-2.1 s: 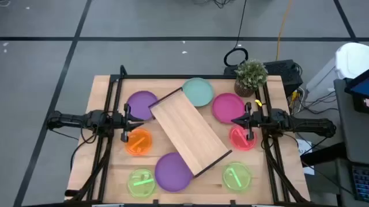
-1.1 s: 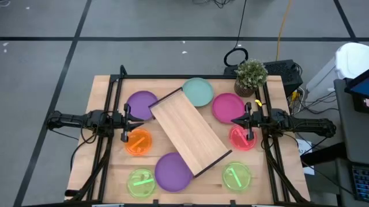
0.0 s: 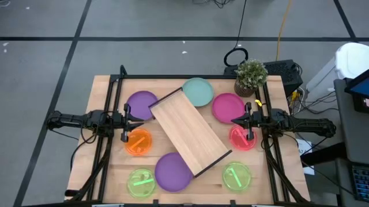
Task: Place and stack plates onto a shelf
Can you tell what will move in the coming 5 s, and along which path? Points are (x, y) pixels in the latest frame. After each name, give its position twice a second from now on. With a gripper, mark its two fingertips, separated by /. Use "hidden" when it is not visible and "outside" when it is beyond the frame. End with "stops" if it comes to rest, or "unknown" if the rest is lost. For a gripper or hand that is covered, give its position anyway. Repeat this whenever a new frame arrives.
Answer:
robot's right gripper: (231, 121)/(231, 121) (231, 121)/(231, 121) (231, 121)/(231, 121) (231, 121)/(231, 121) (231, 121)/(231, 121) (232, 118)/(232, 118) (232, 115)/(232, 115) (233, 105)/(233, 105) (233, 99)/(233, 99) (226, 99)/(226, 99) (225, 100)/(225, 100)

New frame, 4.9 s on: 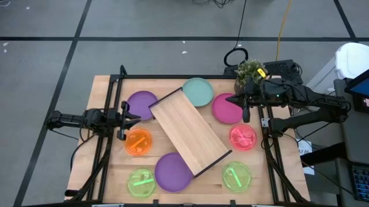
robot's left gripper: (141, 118)/(141, 120) (142, 118)/(142, 118) (142, 111)/(142, 111) (149, 115)/(149, 115) (154, 117)/(154, 117) (158, 119)/(158, 119) stops
robot's right gripper: (225, 100)/(225, 100) (222, 108)/(222, 108) (222, 107)/(222, 107) (229, 112)/(229, 112) (233, 112)/(233, 112) (235, 108)/(235, 108) (239, 109)/(242, 108) (240, 106)/(246, 105) (242, 107)/(247, 106) (242, 107)/(245, 107) (239, 105)/(240, 105)

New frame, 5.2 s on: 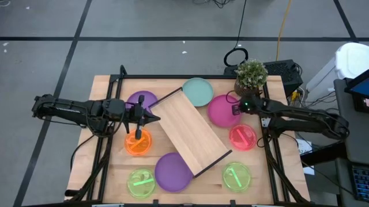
pink plate: (224, 111) (222, 109) (219, 105) (212, 105) (203, 107) (193, 110) (184, 114) (183, 115) (182, 116) stops
robot's left gripper: (161, 119)/(161, 119) (161, 119)/(161, 119) (161, 117)/(161, 117) (161, 117)/(161, 117) (163, 115)/(163, 115) (172, 116)/(172, 116) stops
robot's right gripper: (239, 104)/(239, 104) (238, 102)/(238, 102) (232, 98)/(232, 98) (231, 93)/(231, 93) (218, 95)/(218, 95) (205, 98)/(205, 98) (194, 102)/(194, 102) stops

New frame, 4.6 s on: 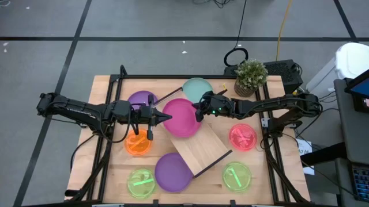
robot's left gripper: (172, 117)/(172, 117) (172, 117)/(172, 117) (172, 117)/(172, 117) (172, 118)/(172, 118) (172, 117)/(172, 117) (172, 117)/(172, 117) (172, 117)/(172, 117) (172, 118)/(172, 118) (171, 126)/(171, 126) (162, 145)/(162, 145) (146, 169)/(146, 169)
robot's right gripper: (192, 104)/(192, 104) (192, 104)/(193, 103) (191, 103)/(193, 101) (201, 112)/(202, 107) (201, 130)/(201, 129) (198, 129)/(198, 129) (196, 127)/(196, 127) (200, 131)/(200, 131) (208, 127)/(208, 127) (209, 117)/(209, 117) (209, 116)/(209, 116)

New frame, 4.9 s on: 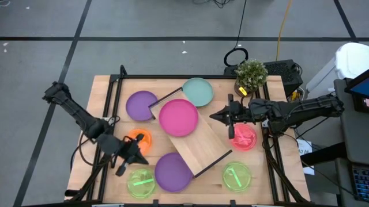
robot's left gripper: (148, 165)/(148, 165) (136, 185)/(136, 185) (124, 188)/(124, 188) (124, 187)/(120, 191) (128, 184)/(122, 190) (128, 183)/(122, 187) (130, 179)/(124, 182) (130, 183)/(124, 185) (129, 182)/(124, 184) (131, 185)/(127, 187) (130, 186)/(130, 186)
robot's right gripper: (209, 116)/(209, 116) (208, 121)/(208, 121) (208, 124)/(208, 124) stops

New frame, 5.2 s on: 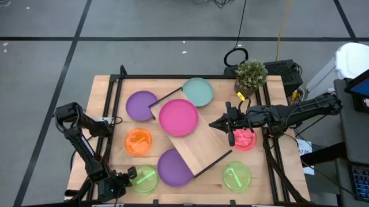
translucent green plate: (145, 179) (148, 176) (150, 173) (170, 158) (189, 143) (194, 144) (199, 145) (203, 146) stops
robot's left gripper: (131, 186)/(131, 186) (130, 186)/(130, 186) (133, 181)/(132, 181) (157, 162)/(157, 162) (176, 149)/(176, 149) (185, 149)/(185, 149) (189, 152)/(189, 152) stops
robot's right gripper: (209, 125)/(209, 125) (209, 126)/(209, 125) (209, 125)/(209, 125) (213, 125)/(213, 125) (218, 122)/(218, 122) stops

